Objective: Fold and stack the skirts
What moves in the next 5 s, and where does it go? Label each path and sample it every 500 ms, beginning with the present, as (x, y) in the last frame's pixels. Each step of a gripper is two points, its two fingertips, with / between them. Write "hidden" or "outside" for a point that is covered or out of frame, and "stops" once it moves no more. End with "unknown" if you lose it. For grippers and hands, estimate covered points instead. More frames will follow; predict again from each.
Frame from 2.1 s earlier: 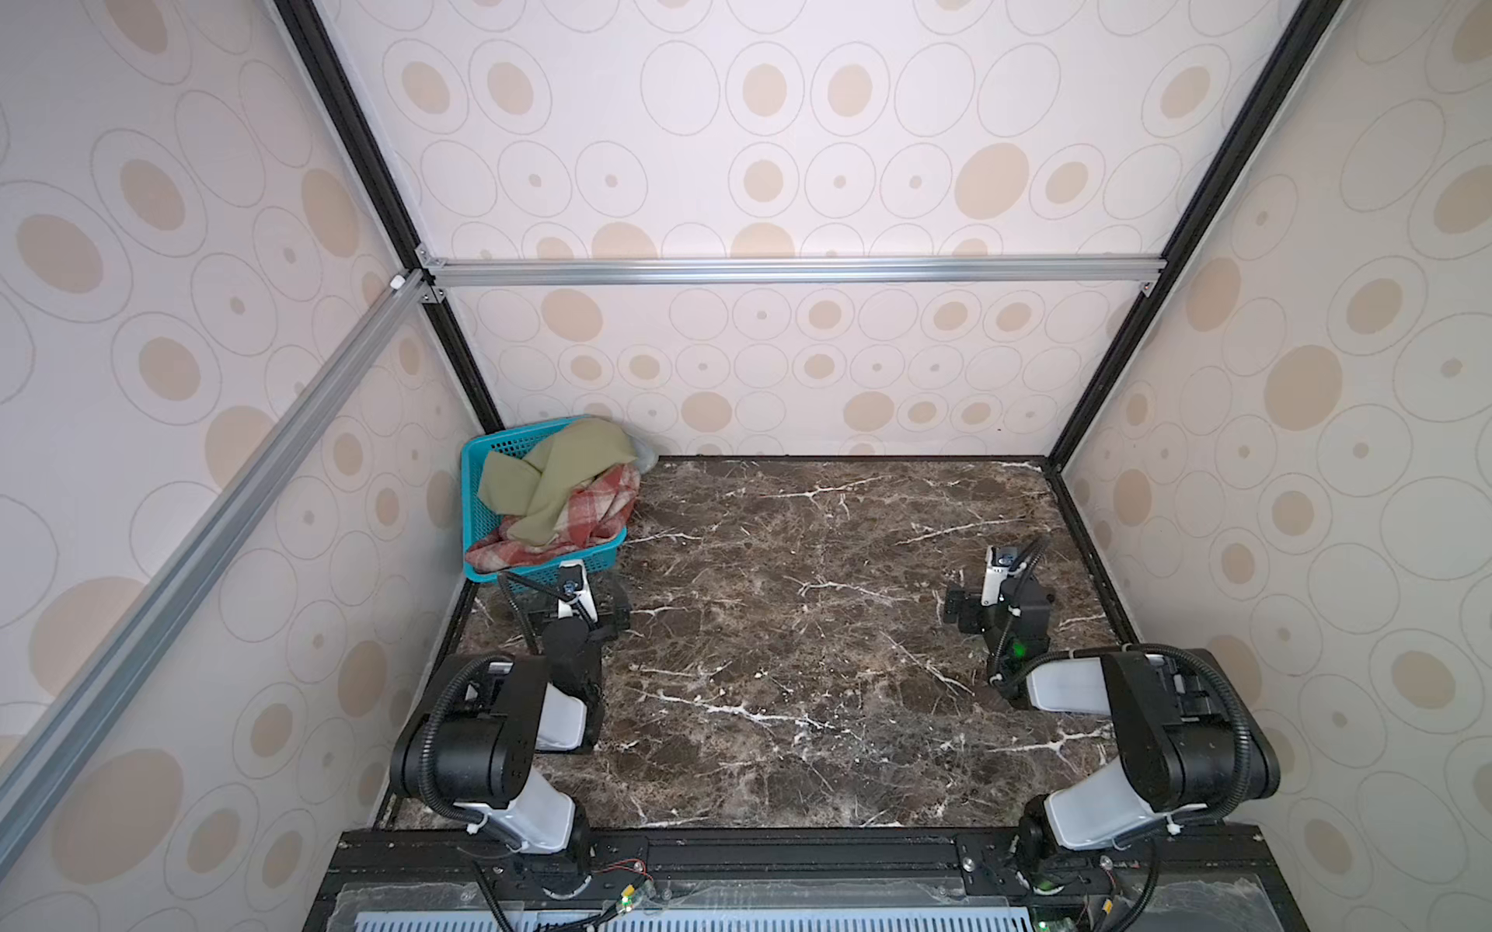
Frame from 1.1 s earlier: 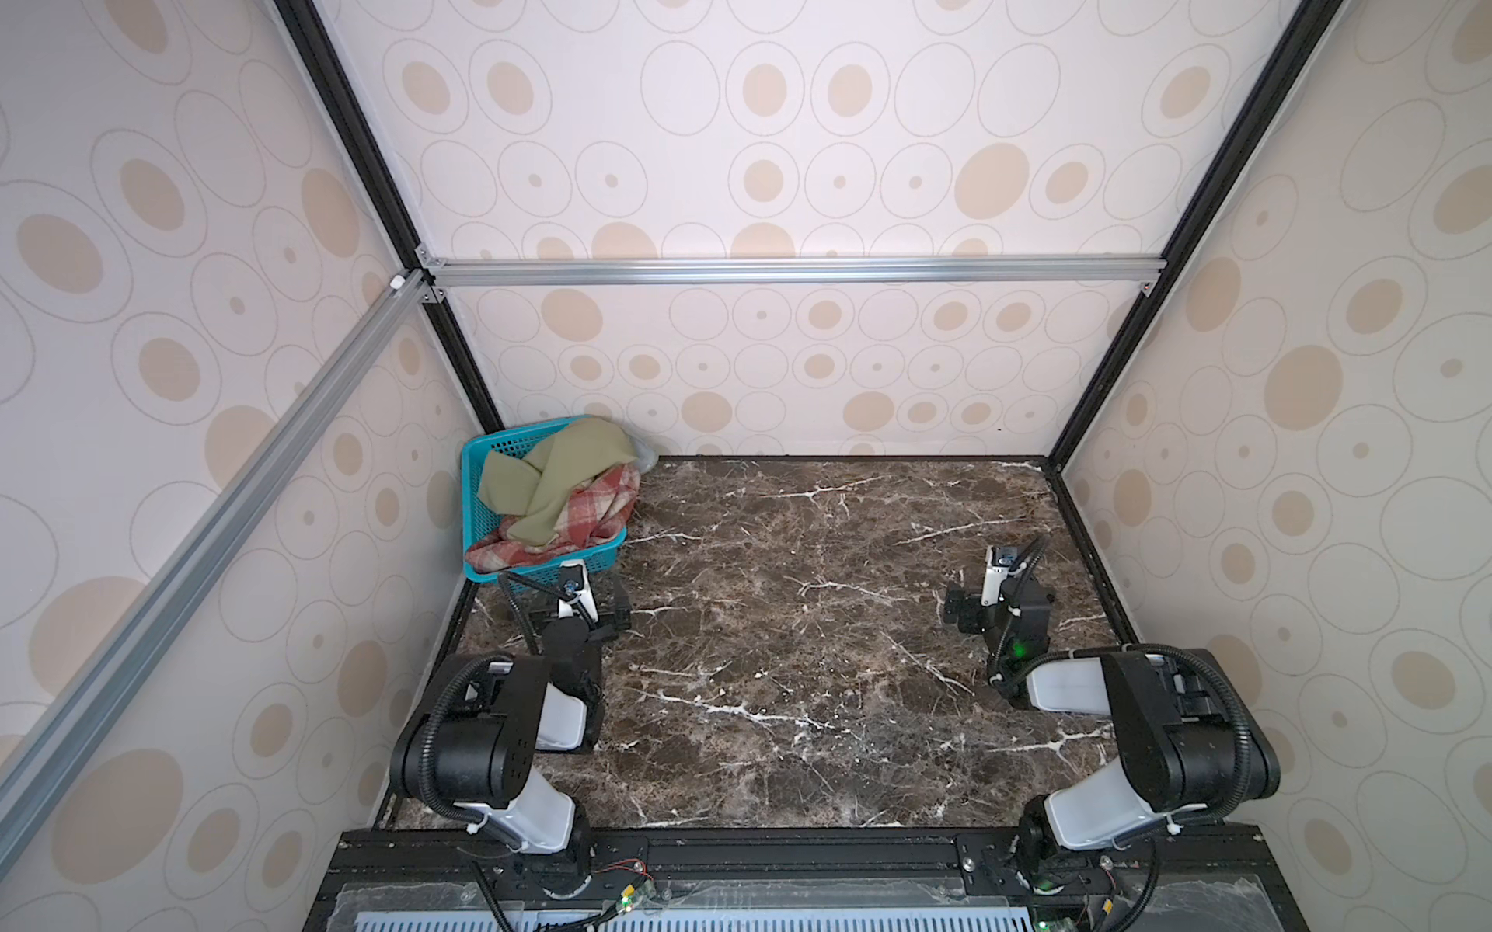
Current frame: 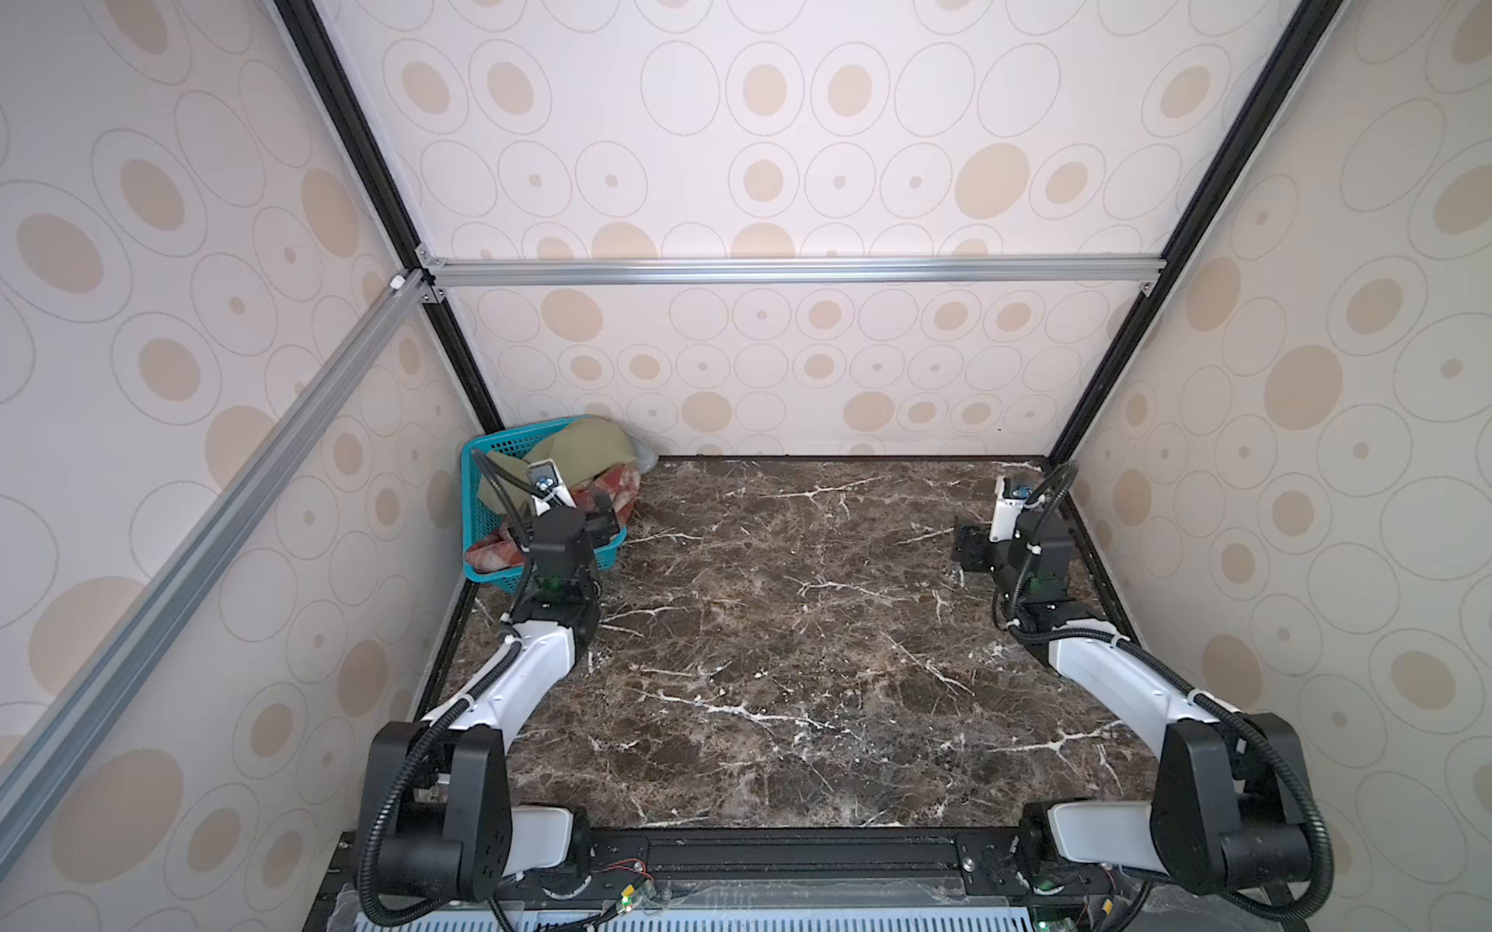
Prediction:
red plaid skirt: (567, 517) (567, 517) (567, 517) (562, 496) (556, 468) (552, 432) (552, 397) (604, 407) (757, 459) (852, 549) (823, 622)
robot's left gripper: (536, 503)/(594, 483) (559, 506)/(602, 491) (592, 505)/(593, 505) (552, 407)/(553, 407) (508, 338)/(509, 338) (495, 305)/(496, 304) (472, 251)/(474, 250) (543, 239)/(544, 239) (783, 321)/(783, 321) (726, 528)/(759, 516) (703, 564)/(743, 551)
robot's right gripper: (956, 518)/(999, 519) (929, 544)/(967, 547) (927, 544)/(965, 548) (925, 510)/(963, 514) (916, 502)/(953, 506) (905, 504)/(941, 507) (902, 502)/(937, 506) (903, 500)/(939, 504) (929, 496)/(971, 502) (955, 521)/(999, 530) (928, 573)/(967, 582)

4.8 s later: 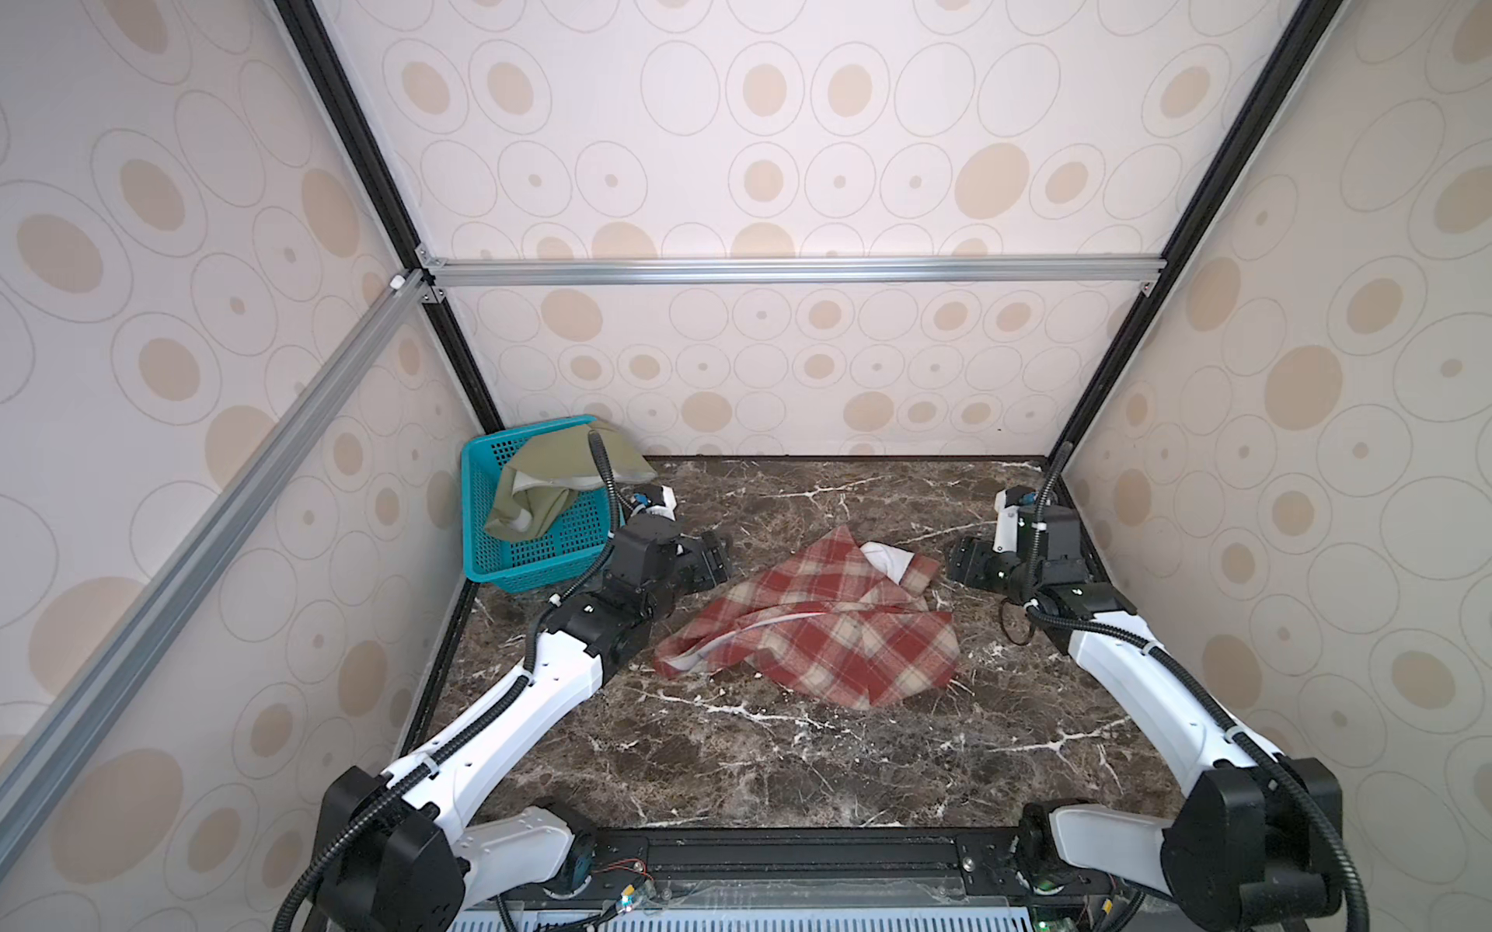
red plaid skirt: (823, 622) (823, 622) (823, 622) (832, 595) (826, 576) (800, 578) (800, 578) (800, 578) (802, 576) (793, 520) (769, 531)
robot's left gripper: (687, 552)/(727, 538) (714, 606)/(762, 595) (686, 658)/(734, 646) (707, 647)/(707, 647) (703, 573)/(703, 573) (670, 629)/(719, 620) (716, 608)/(758, 601) (787, 579)/(823, 575) (803, 546)/(804, 546) (783, 471)/(783, 471) (765, 480)/(766, 480)
robot's right gripper: (945, 549)/(986, 558) (909, 604)/(946, 613) (880, 593)/(908, 598) (890, 557)/(890, 557) (877, 466)/(878, 467) (866, 590)/(900, 598) (854, 577)/(893, 578) (877, 573)/(898, 574) (900, 546)/(900, 546) (861, 567)/(899, 568) (826, 564)/(861, 557)

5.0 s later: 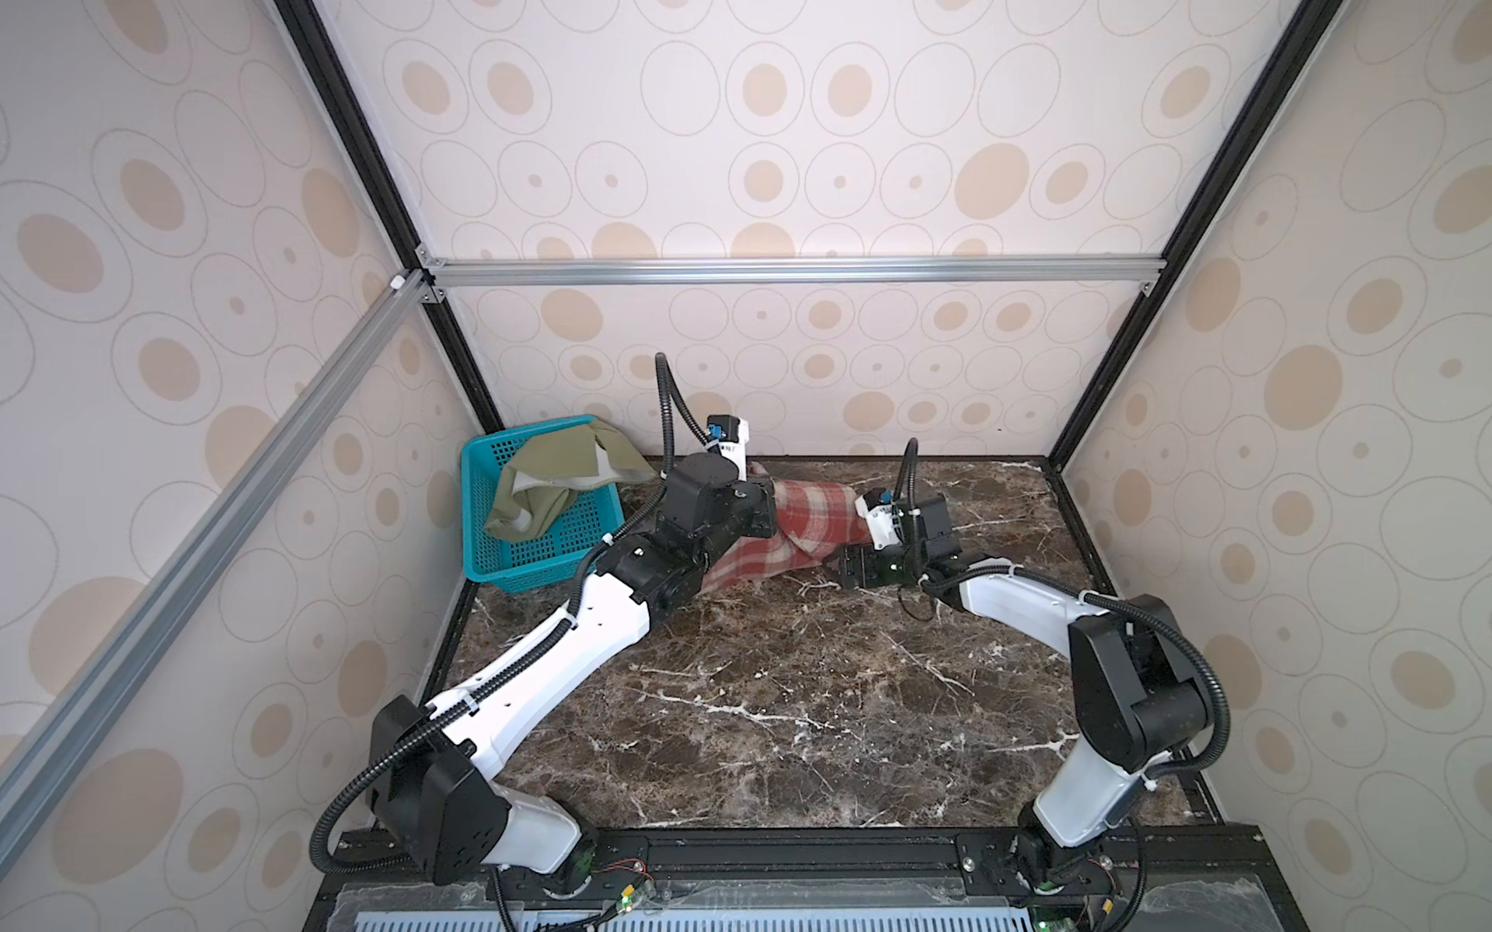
red plaid skirt: (769, 531) (767, 534) (762, 536) (792, 504) (785, 528) (770, 571) (783, 601) (783, 599) (783, 596) (783, 596) (779, 571)
robot's left gripper: (765, 480)/(766, 480) (754, 481)/(755, 481) (748, 479)/(749, 479) (702, 389)/(702, 389) (674, 355)/(675, 355) (787, 423)/(796, 423) (742, 484)/(790, 483) (743, 694)/(767, 694) (764, 707)/(800, 707) (781, 696)/(789, 696) (765, 615)/(766, 615)
robot's right gripper: (826, 564)/(861, 557) (843, 549)/(884, 530) (833, 559)/(841, 554) (876, 458)/(876, 458) (907, 475)/(907, 475) (885, 556)/(885, 556) (883, 579)/(919, 582) (901, 583)/(932, 585) (884, 636)/(914, 641) (875, 654)/(908, 659) (874, 603)/(875, 603)

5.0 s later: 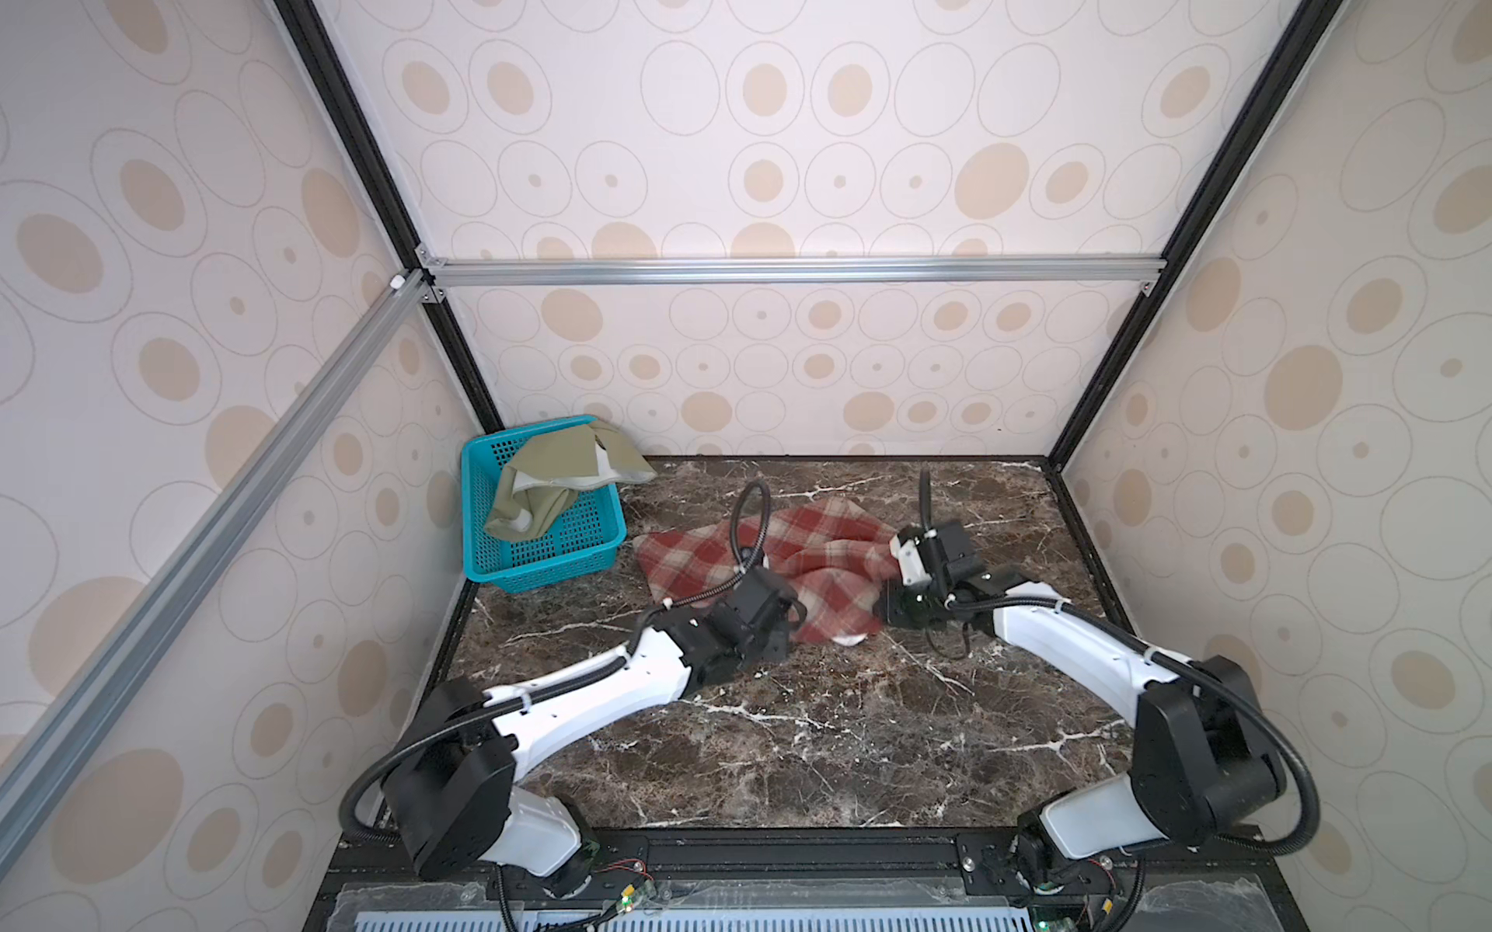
red plaid skirt: (779, 571) (805, 559) (793, 562) (818, 485) (797, 615) (790, 624) (790, 623) (789, 609) (801, 613) stops
robot's left gripper: (765, 616)/(766, 616) (697, 457)/(698, 457) (710, 454)/(711, 454) (721, 420)/(721, 420) (676, 669)/(707, 665) (660, 712)/(703, 699) (673, 719)/(708, 706) (701, 666)/(702, 666) (722, 565)/(723, 565) (730, 533)/(773, 525) (719, 527)/(752, 524)
robot's right gripper: (874, 603)/(875, 603) (889, 465)/(890, 465) (879, 476)/(880, 477) (894, 466)/(894, 466) (869, 693)/(894, 699) (828, 709)/(858, 701) (823, 739)/(861, 726) (822, 699)/(823, 699) (834, 640)/(834, 640) (868, 606)/(890, 622) (838, 621)/(860, 623)

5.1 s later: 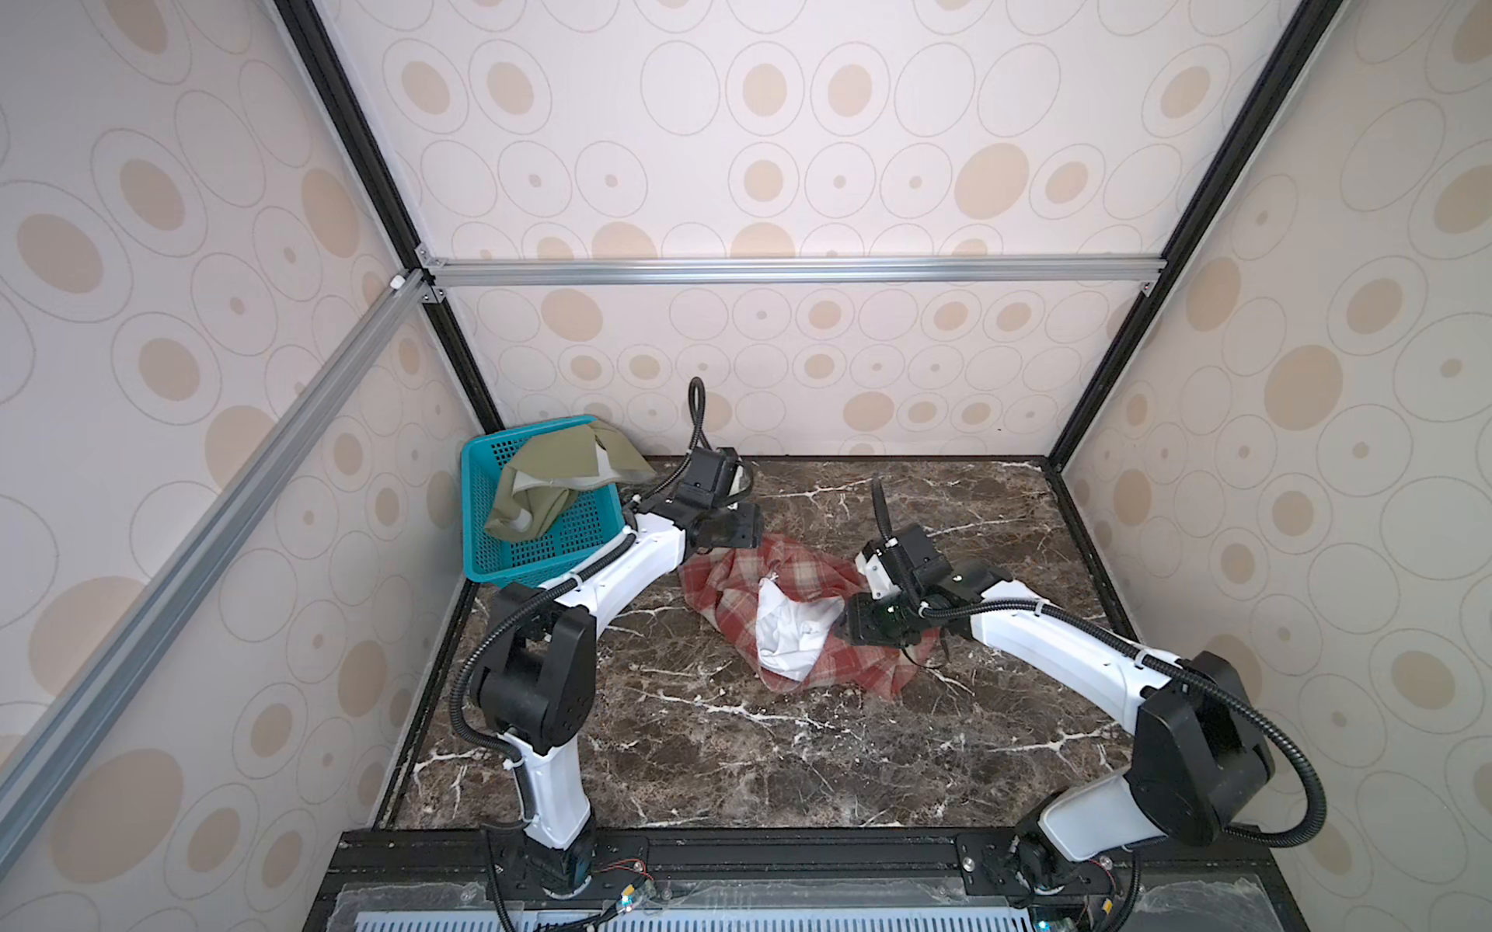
robot's left gripper: (732, 526)/(767, 526) (764, 549)/(792, 553) (768, 557)/(787, 559) (748, 565)/(780, 569) (750, 578)/(772, 581) (736, 594)/(761, 598) (724, 591)/(747, 594) (726, 594)/(748, 596) (732, 597)/(753, 601) (737, 601)/(737, 601) (729, 558)/(729, 558)
robot's right gripper: (837, 631)/(859, 634) (839, 640)/(861, 643) (836, 642)/(858, 645) (828, 651)/(850, 654) (824, 654)/(845, 656) (822, 655)/(844, 658) (821, 657)/(842, 660) (821, 657)/(842, 660) (817, 654)/(837, 657) (820, 658)/(840, 660) (835, 633)/(851, 633)

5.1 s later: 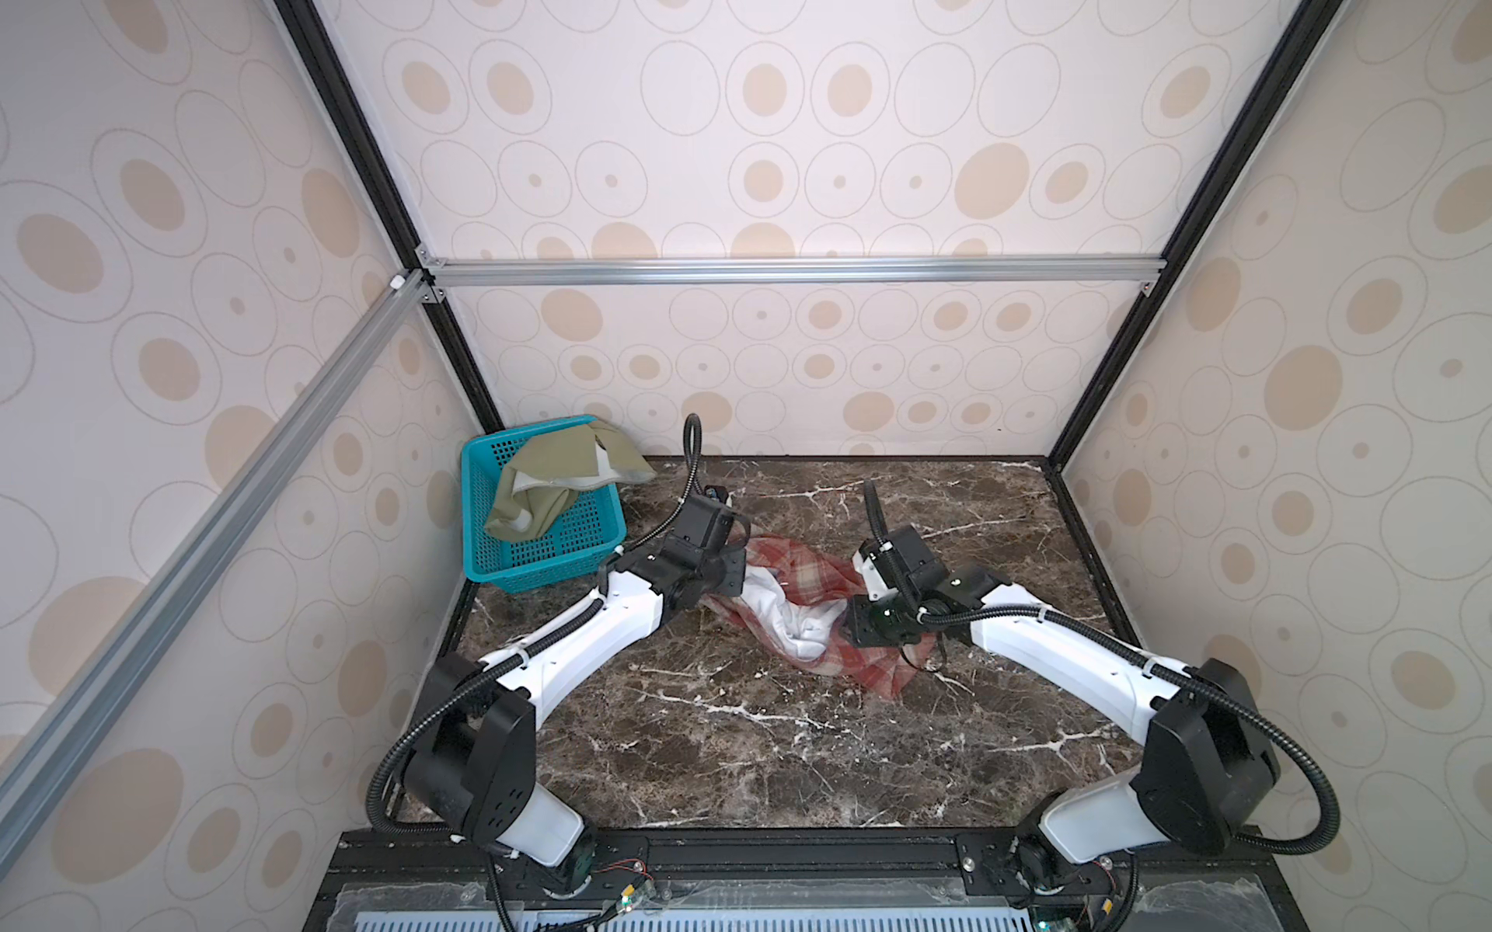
red plaid skirt: (809, 610) (809, 610) (811, 610) (815, 579) (807, 511) (811, 457) (825, 455) (798, 588) (793, 615) stops
robot's left gripper: (726, 562)/(726, 562) (725, 567)/(725, 567) (727, 562)/(727, 562) (684, 469)/(685, 469) (675, 393)/(676, 392) (703, 338)/(703, 338) (683, 439)/(683, 439) (657, 668)/(686, 653) (676, 648)/(692, 641) (679, 679)/(686, 677) (685, 695)/(690, 693)
robot's right gripper: (840, 631)/(856, 631) (842, 615)/(869, 614) (855, 601)/(855, 601) (919, 486)/(920, 486) (953, 424)/(953, 424) (941, 359)/(941, 359) (925, 463)/(925, 463) (875, 699)/(899, 697) (866, 663)/(868, 663) (879, 697)/(879, 697) (888, 674)/(888, 674)

